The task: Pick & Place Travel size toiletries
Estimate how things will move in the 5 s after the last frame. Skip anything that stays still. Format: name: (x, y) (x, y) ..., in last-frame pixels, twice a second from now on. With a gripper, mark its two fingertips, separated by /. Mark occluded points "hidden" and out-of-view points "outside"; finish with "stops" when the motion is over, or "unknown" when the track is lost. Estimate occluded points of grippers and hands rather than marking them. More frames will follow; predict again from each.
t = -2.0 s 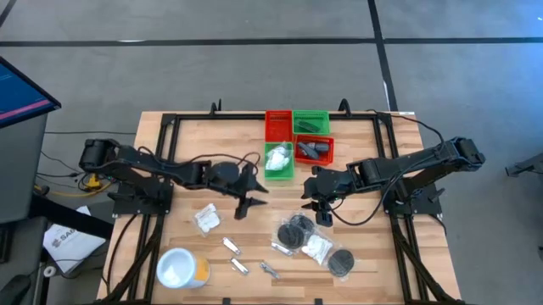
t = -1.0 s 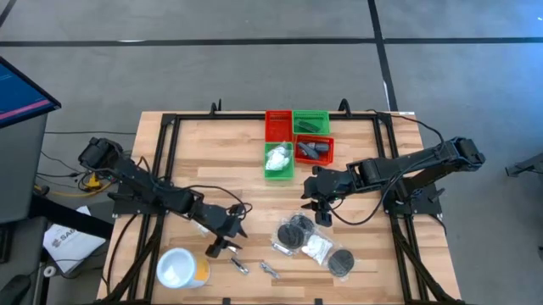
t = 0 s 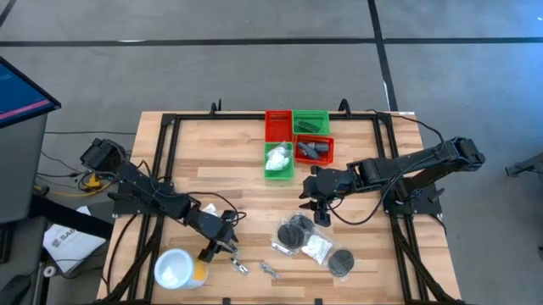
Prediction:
silver nail clipper in clear wrapper: (231, 246) (232, 246) (232, 247) (234, 247) (239, 241) (247, 232) (258, 222) (267, 210) (270, 200) (273, 193) (274, 189)
robot's left gripper: (237, 244)/(232, 253) (236, 244)/(231, 254) (236, 245)/(231, 254) (235, 245)/(234, 247) (238, 240)/(237, 242) (247, 232)/(247, 234) (261, 222)/(261, 223) (270, 207)/(270, 207) (272, 196)/(272, 196) (276, 193)/(276, 194) (276, 187)/(276, 187)
robot's right gripper: (299, 207)/(299, 199) (299, 207)/(299, 199) (299, 207)/(299, 199) (299, 207)/(299, 199) (299, 207)/(299, 199) (299, 207)/(299, 199) (299, 207)/(299, 199) (294, 206)/(294, 199) (291, 206)/(290, 198) (284, 195)/(283, 187) (283, 194)/(282, 185)

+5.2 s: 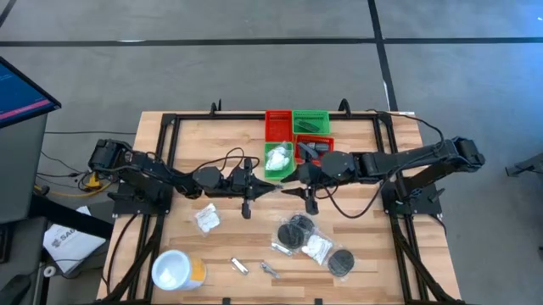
silver nail clipper in clear wrapper: (274, 187) (274, 187) (274, 187) (274, 187) (274, 187) (274, 187) (277, 187) (282, 176) (286, 150) (285, 135) (282, 126)
robot's right gripper: (280, 191)/(280, 183) (271, 193)/(270, 185) (272, 192)/(271, 185) (272, 190)/(272, 185) (273, 190)/(272, 185) (274, 190)/(273, 187) (277, 190)/(277, 187) (282, 176)/(282, 173) (285, 149)/(285, 146) (285, 128)/(286, 126) (282, 121)/(283, 119)

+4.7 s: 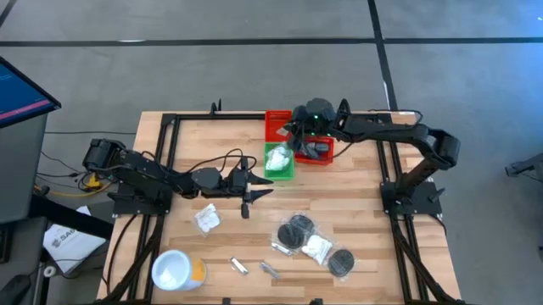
robot's right gripper: (283, 125)/(284, 124) (282, 118)/(283, 116) (278, 114)/(279, 113) (279, 118)/(280, 117) (278, 120)/(279, 118) (276, 120)/(278, 117) (274, 117)/(276, 115) (274, 122)/(276, 119) (274, 142)/(276, 138) (276, 165)/(277, 161) (285, 196)/(285, 192)

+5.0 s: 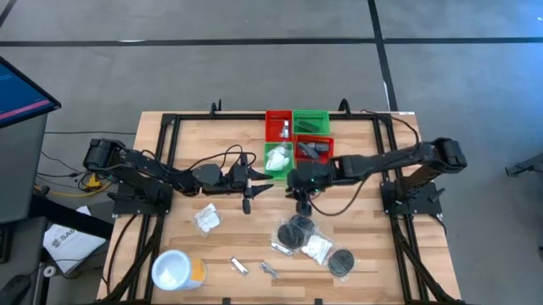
clear packet of white cotton: (316, 247) (316, 247) (316, 247) (316, 247) (316, 247) (316, 247) (315, 247) (313, 241) (311, 232) (308, 224) (302, 218)
robot's left gripper: (274, 178)/(274, 185) (274, 179)/(274, 185) (274, 187)/(274, 193) (274, 187)/(274, 193) (274, 187)/(274, 193) (274, 187)/(274, 193) (274, 187)/(274, 193) (274, 187)/(274, 193) (274, 187)/(274, 193) (274, 187)/(274, 193) (274, 192)/(273, 198)
robot's right gripper: (285, 196)/(285, 192) (298, 225)/(298, 221) (314, 241)/(315, 236) (328, 244)/(329, 239) (327, 239)/(329, 235) (326, 237)/(328, 233) (325, 236)/(326, 233) (325, 233)/(325, 233) (323, 231)/(323, 231) (318, 225)/(318, 225) (309, 217)/(309, 217)

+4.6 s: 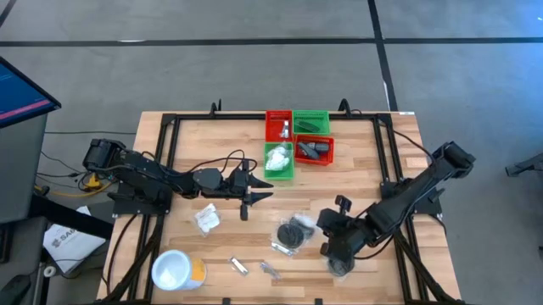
clear packet of white cotton: (308, 222) (301, 217) (293, 211) (287, 206) (284, 204) (281, 202) (281, 203) (278, 202) (277, 202) (277, 202) (278, 197)
robot's left gripper: (274, 187)/(274, 193) (274, 192)/(273, 198) (274, 194)/(273, 200) (274, 193)/(273, 200) (274, 190)/(273, 202) (275, 187)/(273, 199) (283, 190)/(282, 202) (283, 193)/(282, 199) (283, 195)/(283, 196) stops
robot's right gripper: (316, 224)/(316, 224) (308, 215)/(308, 215) (301, 208)/(301, 208) (295, 199)/(295, 199) (291, 197)/(291, 197) (289, 196)/(289, 196) (288, 198)/(288, 198) (284, 197)/(284, 197) (284, 197)/(284, 197) (284, 197)/(285, 194) (285, 197)/(287, 188)

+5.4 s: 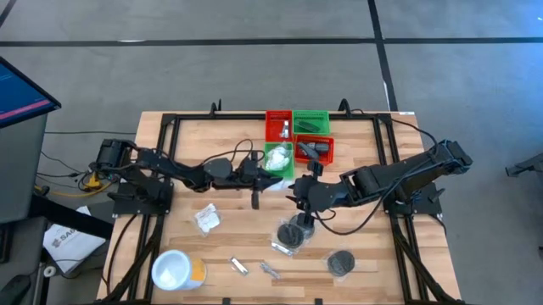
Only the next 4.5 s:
clear packet of white cotton: (279, 184) (281, 174) (285, 169) (283, 164) (283, 165) (283, 165) (283, 164) (282, 161) stops
robot's left gripper: (283, 178)/(283, 178) (285, 166)/(285, 166) (288, 156)/(288, 156) (286, 153)/(286, 153) (286, 157)/(286, 157) (284, 153)/(285, 155) (281, 147)/(285, 154) (280, 154)/(283, 163) (283, 173)/(285, 182) (281, 193)/(282, 203)
robot's right gripper: (286, 196)/(288, 188) (285, 196)/(287, 188) (285, 196)/(287, 188) (286, 200)/(288, 192) (286, 200)/(288, 192) (286, 200)/(288, 192) (287, 200)/(289, 192) (288, 200)/(289, 192) (289, 202)/(290, 194) (290, 206)/(291, 198)

